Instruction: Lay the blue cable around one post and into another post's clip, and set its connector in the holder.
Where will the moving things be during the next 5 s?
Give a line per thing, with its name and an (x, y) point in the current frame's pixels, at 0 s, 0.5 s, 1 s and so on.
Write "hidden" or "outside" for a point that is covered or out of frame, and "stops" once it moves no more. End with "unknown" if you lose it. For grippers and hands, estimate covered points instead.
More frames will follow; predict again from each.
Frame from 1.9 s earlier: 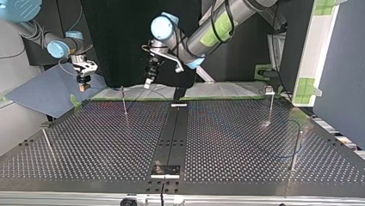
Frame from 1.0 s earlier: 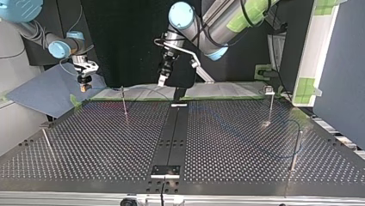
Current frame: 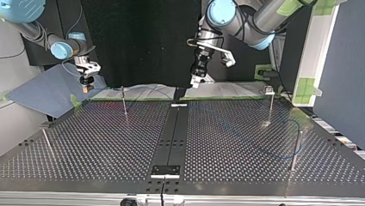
blue cable with connector: (216, 118) (216, 118) (215, 118) (215, 117) (214, 117) (212, 117) (209, 118) (206, 118) (204, 118) (202, 118) (199, 118)
robot's left gripper: (194, 85) (201, 71) (205, 60) (206, 61) (206, 62) (206, 62) (206, 62) stops
robot's right gripper: (89, 88) (89, 89) (89, 89) (89, 89) (86, 91) (85, 99) (89, 111) (82, 117) (78, 116) (73, 117) (65, 120)

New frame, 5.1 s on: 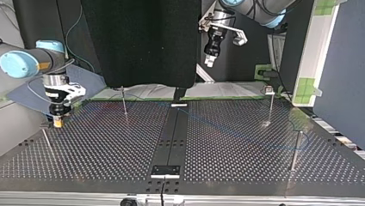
blue cable with connector: (198, 118) (194, 118) (191, 117) stops
robot's left gripper: (208, 64) (209, 64) (210, 65) (210, 64) (214, 64) (216, 64) stops
robot's right gripper: (62, 121) (51, 117) (41, 113) (48, 113) (43, 117) (40, 117) (40, 117) (43, 119) (45, 121) stops

